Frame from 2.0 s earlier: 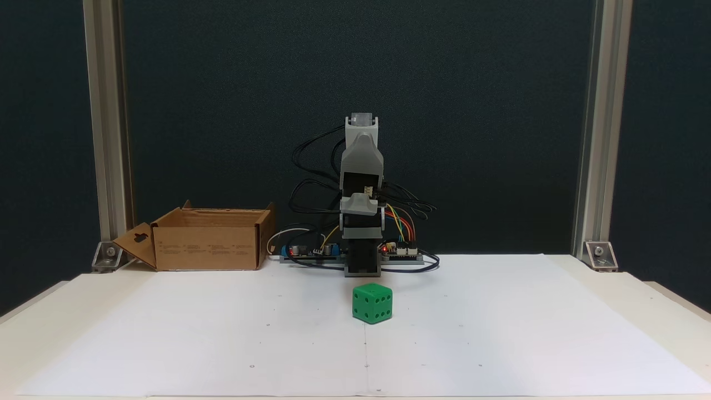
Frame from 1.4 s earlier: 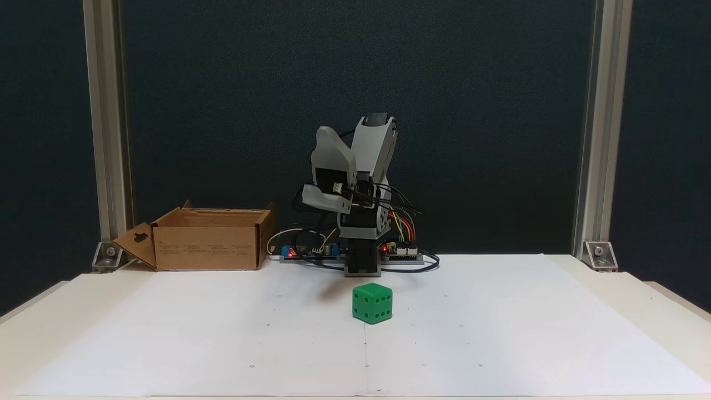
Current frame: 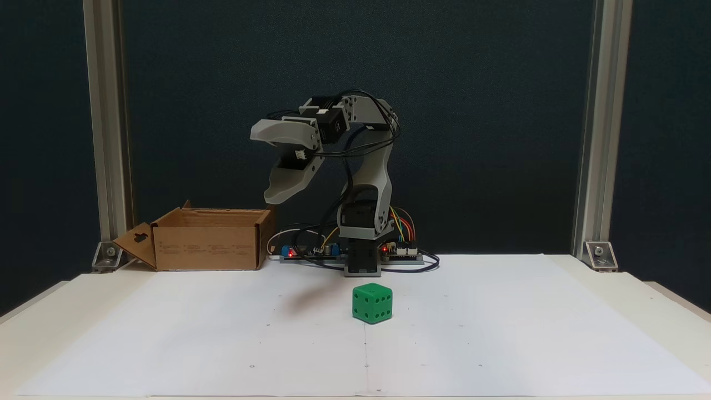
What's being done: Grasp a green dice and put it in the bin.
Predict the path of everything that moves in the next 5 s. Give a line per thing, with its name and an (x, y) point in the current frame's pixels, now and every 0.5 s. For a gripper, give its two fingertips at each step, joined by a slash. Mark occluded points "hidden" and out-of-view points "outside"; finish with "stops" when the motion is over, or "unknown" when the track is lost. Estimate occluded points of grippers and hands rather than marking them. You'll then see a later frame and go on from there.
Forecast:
gripper: (252, 128)/(266, 176) (238, 135)/(255, 178) (257, 162)/(275, 192) (283, 194)/(304, 199) (296, 189)/(316, 194) (330, 191)/(341, 196) (344, 200)/(347, 202) (366, 202)/(356, 203) (371, 224)/(356, 218) (371, 238)/(356, 230) (376, 254)/(359, 244)

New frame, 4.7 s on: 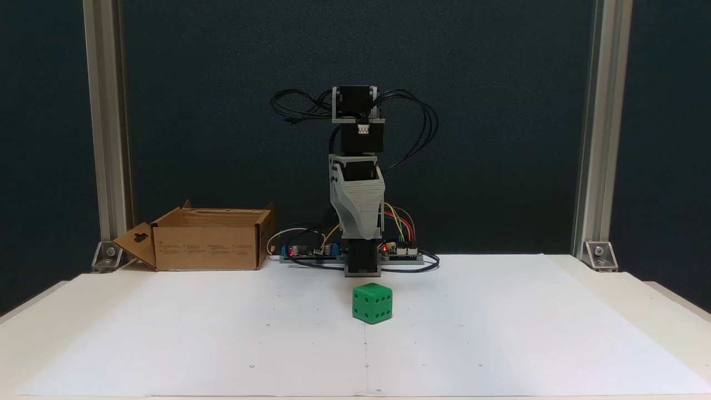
gripper: (376, 245)/(359, 235) (383, 257)/(363, 247) (394, 261)/(369, 252) (394, 279)/(368, 266) (395, 287)/(369, 275) (395, 288)/(369, 276) (395, 302)/(369, 289) (396, 312)/(371, 299) (395, 318)/(371, 305) (391, 321)/(371, 309) (390, 323)/(371, 313)

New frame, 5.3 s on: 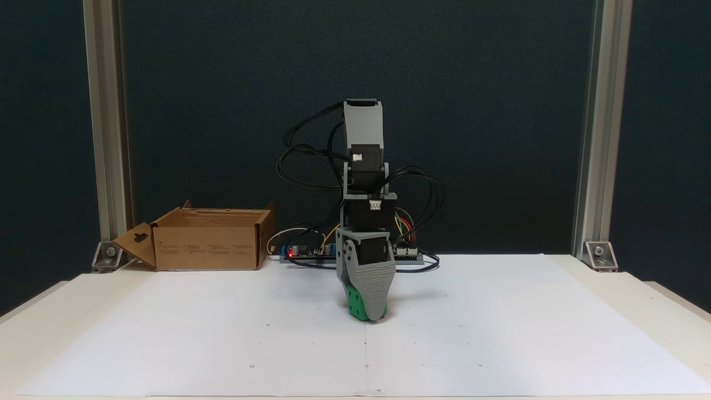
green dice: (367, 301) (359, 271) (323, 201) (255, 167) (226, 161) (222, 187) (213, 193) hidden hidden hidden hidden
gripper: (380, 321)/(369, 315) (369, 284)/(364, 281) (319, 212)/(323, 214) (230, 161)/(247, 170) (202, 155)/(222, 162) (198, 196)/(216, 199) (187, 198)/(205, 202) (186, 199)/(216, 203) (149, 118)/(182, 144) (221, 74)/(249, 121) (267, 5)/(282, 66)

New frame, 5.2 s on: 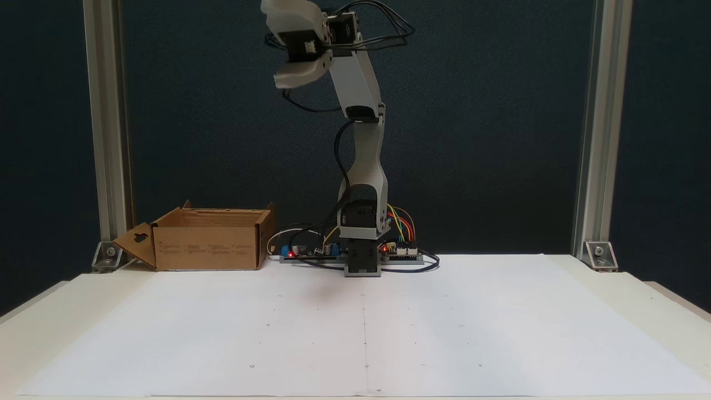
gripper: outside/(278, 44) (260, 34)/(272, 97) (313, 32)/(317, 93) (331, 28)/(331, 85) (329, 74)/(331, 130) (331, 101)/(332, 154) (335, 156)/(336, 206) (338, 139)/(338, 188) (344, 108)/(341, 152) (347, 106)/(345, 148) (363, 110)/(363, 152)

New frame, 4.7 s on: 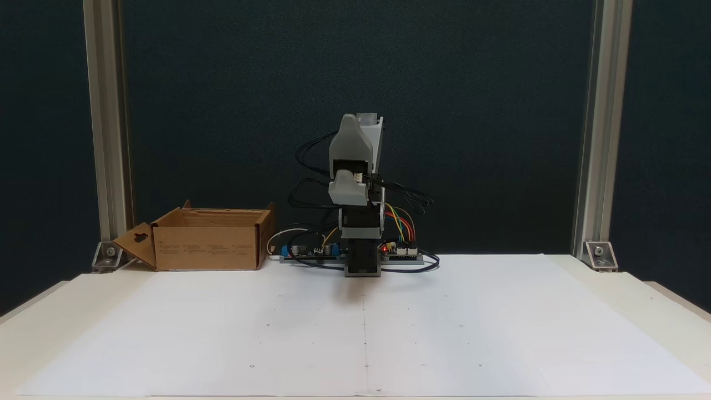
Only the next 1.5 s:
gripper: (351, 109)/(349, 152) (371, 109)/(374, 152) stops

